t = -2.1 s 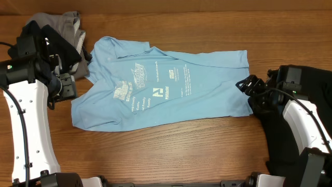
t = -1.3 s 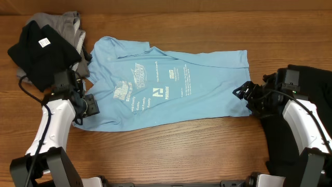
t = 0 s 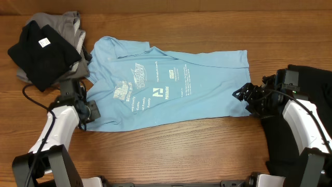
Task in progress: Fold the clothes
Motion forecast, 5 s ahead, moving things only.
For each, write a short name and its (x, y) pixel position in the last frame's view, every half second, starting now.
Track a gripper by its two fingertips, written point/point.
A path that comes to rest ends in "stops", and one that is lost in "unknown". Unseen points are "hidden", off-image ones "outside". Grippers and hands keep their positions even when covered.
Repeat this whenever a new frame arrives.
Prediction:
robot's left gripper: (89, 116)/(89, 116) (88, 86)/(88, 86) (93, 74)/(93, 74) (92, 73)/(107, 70) (81, 98)/(105, 93) (87, 111)/(110, 106) (90, 115)/(113, 109) (90, 114)/(113, 109) (92, 118)/(114, 113) (87, 80)/(110, 76) (93, 84)/(115, 80)
robot's right gripper: (233, 94)/(246, 107) (233, 93)/(246, 106) (234, 92)/(246, 105) (233, 92)/(245, 104) (236, 89)/(248, 98) (233, 80)/(245, 86) (234, 87)/(239, 89) (248, 84)/(248, 84) (251, 87)/(251, 87) (249, 83)/(255, 88) (247, 79)/(255, 85)

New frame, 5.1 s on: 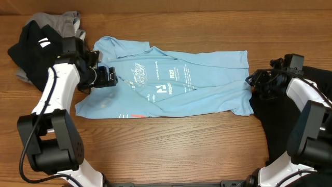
robot's left gripper: (95, 84)/(118, 81) (99, 86)/(121, 83) (98, 86)/(121, 83) (99, 86)/(121, 83) (99, 86)/(121, 83) (98, 85)/(121, 82) (95, 82)/(117, 82) (108, 84)/(111, 83) (94, 81)/(95, 81) (92, 69)/(110, 68) (107, 75)/(117, 75)
robot's right gripper: (246, 80)/(254, 86) (240, 82)/(245, 85) (241, 78)/(248, 83) (244, 79)/(248, 82) (247, 80)/(249, 81) (248, 81)/(248, 82) (251, 80)/(251, 80) (251, 80)/(251, 80) (255, 78)/(255, 78) stops

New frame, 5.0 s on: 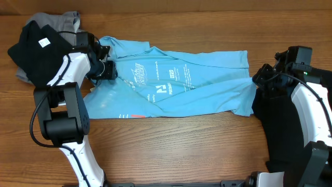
robot's left gripper: (107, 75)/(117, 75) (109, 73)/(109, 73) (89, 69)/(90, 69) (79, 72)/(93, 71) (80, 93)/(95, 90) (85, 121)/(95, 119) (82, 124)/(82, 124) (70, 120)/(83, 113) (82, 114)/(82, 114) (68, 112)/(69, 111) (65, 110)/(65, 110)
robot's right gripper: (253, 78)/(254, 79) (253, 79)/(254, 79) (263, 76)/(263, 76) (255, 66)/(274, 78) (249, 95)/(260, 104) (242, 105)/(250, 112) (248, 117)/(248, 117) (255, 109)/(260, 114) (253, 109)/(259, 115) (242, 118)/(247, 123) (253, 118)/(254, 118)

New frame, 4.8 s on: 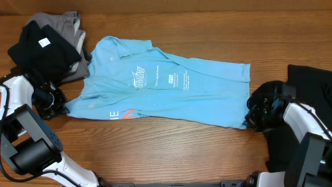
light blue T-shirt: (160, 87) (158, 90) (157, 92) (157, 92) (161, 93) (167, 96) stops
robot's left gripper: (68, 112)/(68, 112) (59, 108)/(59, 108) (57, 115)/(65, 109) (62, 95)/(72, 89) (60, 93)/(71, 88) (88, 59)/(107, 59) (120, 56)/(138, 58) (126, 57)/(134, 57) (130, 57)/(130, 57) (126, 42)/(126, 42) (125, 44)/(125, 44)
robot's right gripper: (244, 124)/(244, 124) (256, 115)/(258, 116) (248, 105)/(254, 110) (234, 118)/(237, 120) (249, 128)/(250, 129) (250, 105)/(255, 110) (243, 95)/(249, 101) (243, 95)/(249, 101) (248, 83)/(256, 89) (253, 73)/(261, 79) (243, 83)/(250, 89)

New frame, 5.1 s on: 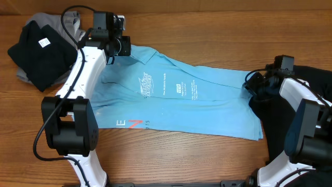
light blue T-shirt: (167, 96) (167, 96) (167, 96) (167, 98) (167, 101) (167, 104) stops
robot's left gripper: (125, 45)/(125, 45) (125, 46)/(125, 46) (125, 46)/(125, 46) (116, 47)/(116, 47) (100, 68)/(100, 68) (94, 81)/(95, 81) (91, 92)/(97, 92) (88, 88)/(106, 88) (91, 84)/(108, 84) (96, 92)/(111, 91) (95, 92)/(112, 91)
robot's right gripper: (244, 85)/(250, 91) (244, 85)/(250, 91) (249, 84)/(249, 84) (246, 87)/(246, 87) (253, 94)/(253, 94) (256, 94)/(256, 94) (257, 102)/(257, 102) (256, 99)/(265, 107) (272, 97)/(275, 101) (269, 101)/(269, 101) (289, 103)/(290, 106)

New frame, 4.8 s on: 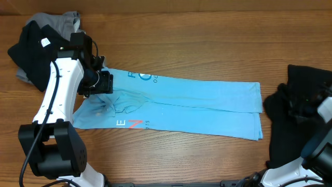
robot's left gripper: (95, 93)/(112, 92) (95, 94)/(113, 92) (98, 95)/(117, 93) (110, 99)/(117, 97) (110, 98)/(110, 98) (103, 95)/(110, 93) (106, 99)/(113, 97) (105, 97)/(105, 97) (99, 99)/(99, 99) (100, 95)/(100, 95) (98, 98)/(98, 98)
robot's right gripper: (285, 105)/(285, 106) (287, 92)/(289, 100) (270, 89)/(274, 97) (257, 98)/(264, 108) (255, 106)/(262, 116) (256, 105)/(263, 115) (255, 106)/(263, 116) (255, 106)/(262, 117) (256, 106)/(262, 116) (257, 108)/(260, 112) (259, 111)/(259, 111)

